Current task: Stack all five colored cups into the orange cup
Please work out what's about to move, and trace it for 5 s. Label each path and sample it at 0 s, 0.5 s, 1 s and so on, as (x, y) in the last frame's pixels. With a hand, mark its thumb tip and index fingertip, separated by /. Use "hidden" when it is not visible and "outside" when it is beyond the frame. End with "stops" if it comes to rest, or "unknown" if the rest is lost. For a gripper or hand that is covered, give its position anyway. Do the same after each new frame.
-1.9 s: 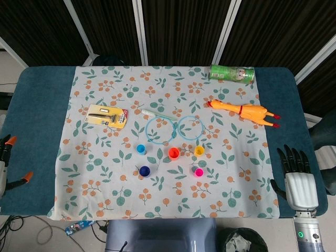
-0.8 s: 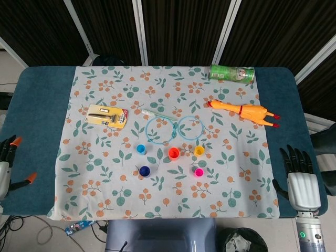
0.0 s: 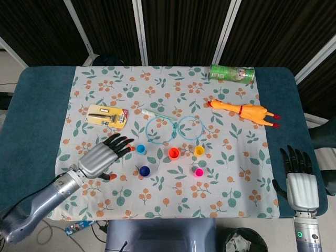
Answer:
dark blue cup: (145, 172) (145, 172) (145, 172) (145, 172) (144, 171) (151, 163) (168, 152) (174, 152) stops
left robot hand: (116, 176)/(133, 149) (136, 183)/(153, 162) (141, 182)/(156, 164) (142, 179)/(154, 163) (142, 177)/(152, 163) (148, 169)/(159, 155) (164, 159)/(175, 144) (170, 157)/(181, 143) (171, 158)/(181, 144) (167, 161)/(183, 139) (156, 155)/(175, 128)

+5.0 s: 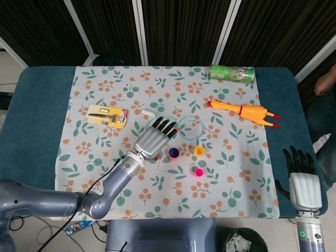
yellow cup: (199, 151) (199, 151) (199, 151) (199, 151) (199, 151) (199, 151) (199, 151) (199, 152) (200, 151) (195, 150) (182, 149)
left robot hand: (159, 156)/(178, 129) (115, 140)/(126, 107) (81, 149)/(86, 114) (66, 153)/(69, 118) stops
right robot hand: (276, 180)/(284, 149) (270, 182)/(277, 150) (243, 167)/(243, 136) (221, 161)/(216, 135) (209, 160)/(205, 141) (202, 159)/(198, 142) (199, 157)/(195, 143) (199, 157)/(196, 145) (199, 157)/(197, 145) (195, 155)/(192, 144) (182, 155)/(179, 143)

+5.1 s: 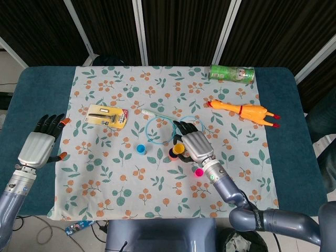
left robot hand: (66, 153)/(69, 119) (65, 152)/(68, 119) (64, 152)/(66, 118) (73, 153)/(78, 120) (94, 159)/(103, 128) (117, 159)/(128, 133) (128, 156)/(137, 136) (134, 154)/(142, 138) (136, 154)/(144, 139) (138, 154)/(145, 140) (138, 153)/(145, 141)
right robot hand: (178, 155)/(175, 143) (174, 159)/(171, 147) (175, 159)/(171, 148) (185, 157)/(177, 130) (219, 154)/(215, 123) (247, 164)/(247, 132) (247, 163)/(247, 132) (247, 162)/(247, 131) stops

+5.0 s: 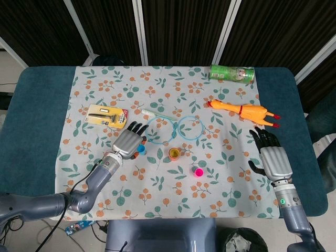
light blue cup: (141, 150) (149, 146) (166, 148) (171, 150) (172, 151) (173, 153) stops
left robot hand: (138, 153)/(145, 141) (146, 151)/(152, 137) (162, 152)/(169, 139) (167, 154)/(174, 141) (168, 155)/(175, 143) (164, 158)/(178, 135) (150, 149)/(163, 120) (114, 146)/(122, 113) (70, 157)/(70, 123) (62, 169)/(58, 135) (61, 166)/(56, 134)
right robot hand: (249, 161)/(250, 130) (250, 160)/(251, 130) (249, 160)/(250, 130) (250, 159)/(250, 128) (251, 159)/(252, 128) (249, 159)/(250, 127) (235, 161)/(233, 131) (220, 167)/(212, 140) (208, 176)/(199, 153) (203, 178)/(194, 159) (203, 178)/(195, 163)

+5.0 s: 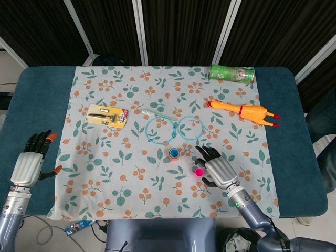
pink cup: (198, 173) (198, 173) (198, 173) (198, 173) (198, 172) (198, 172) (197, 169) (189, 157) (178, 153) (174, 152) (174, 153)
left robot hand: (61, 166)/(56, 134) (61, 166)/(56, 134) (61, 166)/(55, 133) (61, 166)/(54, 133) (60, 166)/(54, 133) (59, 165)/(53, 133) (59, 165)/(52, 133) (58, 164)/(51, 132) stops
right robot hand: (203, 178)/(195, 163) (203, 179)/(197, 165) (202, 179)/(196, 166) (201, 178)/(195, 167) (199, 178)/(195, 167) (200, 177)/(195, 167) (198, 174)/(194, 163) (190, 163)/(186, 152) (180, 158)/(176, 148) (176, 157)/(172, 146) (177, 159)/(167, 139)

